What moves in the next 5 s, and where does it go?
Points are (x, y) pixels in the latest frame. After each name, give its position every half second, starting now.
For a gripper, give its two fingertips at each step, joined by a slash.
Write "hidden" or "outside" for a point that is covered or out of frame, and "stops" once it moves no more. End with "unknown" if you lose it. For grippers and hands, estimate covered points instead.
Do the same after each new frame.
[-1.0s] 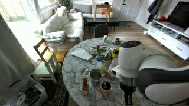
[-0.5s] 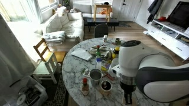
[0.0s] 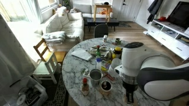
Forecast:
gripper: (128, 98)/(129, 102) (129, 97)/(129, 101) (130, 96)/(130, 100) (131, 95)/(131, 100) (130, 95)/(130, 99) stops

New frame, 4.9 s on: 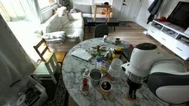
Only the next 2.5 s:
gripper: (130, 94)/(130, 98) (130, 94)/(130, 98) (129, 94)/(129, 98) (129, 93)/(129, 99) (130, 88)/(130, 100) (138, 80)/(139, 94)

